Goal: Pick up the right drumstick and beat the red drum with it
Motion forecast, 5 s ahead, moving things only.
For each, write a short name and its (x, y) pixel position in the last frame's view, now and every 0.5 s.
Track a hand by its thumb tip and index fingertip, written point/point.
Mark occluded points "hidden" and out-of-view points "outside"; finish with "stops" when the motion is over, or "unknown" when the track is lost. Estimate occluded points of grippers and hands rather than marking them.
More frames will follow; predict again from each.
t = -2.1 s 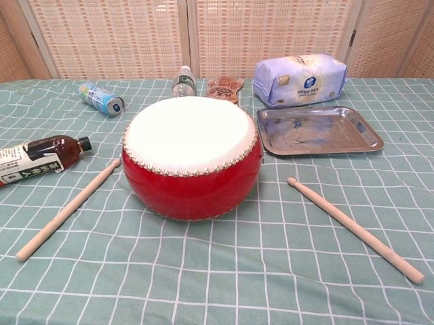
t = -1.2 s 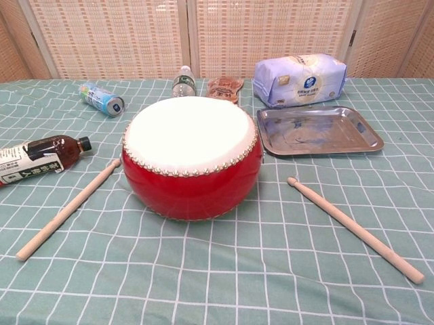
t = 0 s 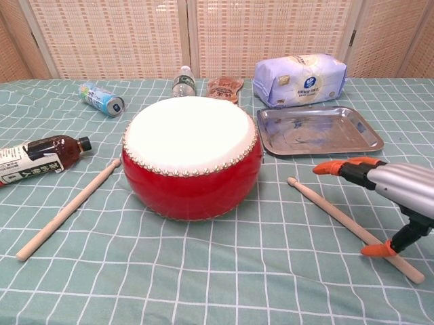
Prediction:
wooden drumstick: (355, 230) (355, 220) (354, 204) (353, 202) (353, 202) (353, 202) (350, 196) (337, 164) (337, 133) (341, 129) (348, 134)
right robot hand: (362, 251)/(314, 171) (370, 232)/(330, 157) (377, 209)/(344, 142) (350, 211)/(318, 162) (328, 206)/(311, 186) (321, 211)/(309, 197) (319, 203)/(310, 194) (321, 163)/(314, 152) (337, 113)/(330, 106) (347, 104)/(338, 99) (344, 113)/(333, 106)

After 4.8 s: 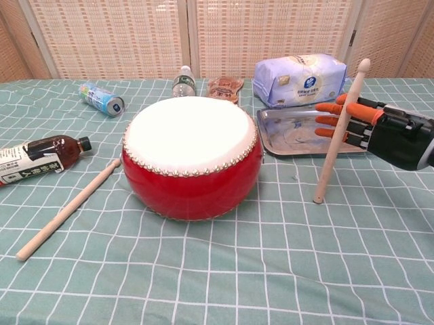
wooden drumstick: (342, 131) (356, 137) (354, 138) (349, 138) (344, 138) (327, 142) (321, 140) (312, 105) (291, 79) (266, 83) (259, 88)
right robot hand: (347, 108)/(337, 101) (340, 120)/(327, 113) (326, 150)/(327, 140) (316, 171)/(336, 162) (308, 188)/(340, 177) (297, 181)/(340, 176) (299, 168)/(339, 172) (302, 131)/(340, 130) (296, 102)/(328, 94) (281, 97)/(304, 89) (276, 99)/(298, 91)

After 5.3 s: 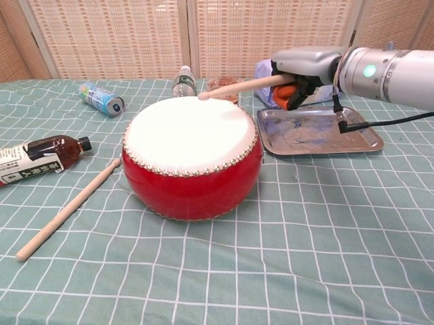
wooden drumstick: (258, 84) (259, 92) (257, 87) (259, 86) (263, 93) (259, 84) (259, 79) (260, 78) (264, 83) (264, 76) (265, 90)
robot's right hand: (293, 78) (290, 72) (294, 88) (290, 68) (298, 88) (291, 60) (294, 86) (290, 68) (294, 78) (293, 74) (295, 77)

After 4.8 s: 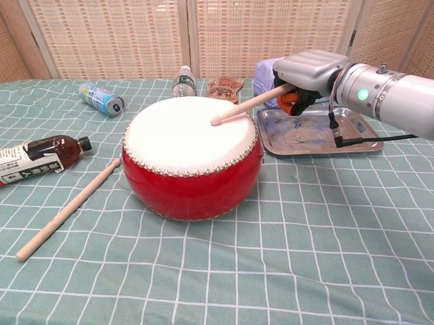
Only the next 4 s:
wooden drumstick: (266, 97) (263, 80) (263, 85) (262, 72) (262, 86) (286, 67) (324, 89) (311, 121) (299, 117)
right robot hand: (278, 101)/(298, 97) (271, 93)/(295, 88) (274, 93)/(296, 88) (272, 84)/(296, 79) (275, 90)/(296, 85) (295, 80)/(317, 74) (328, 101)/(345, 94) (313, 127)/(316, 113) (322, 114)/(319, 88)

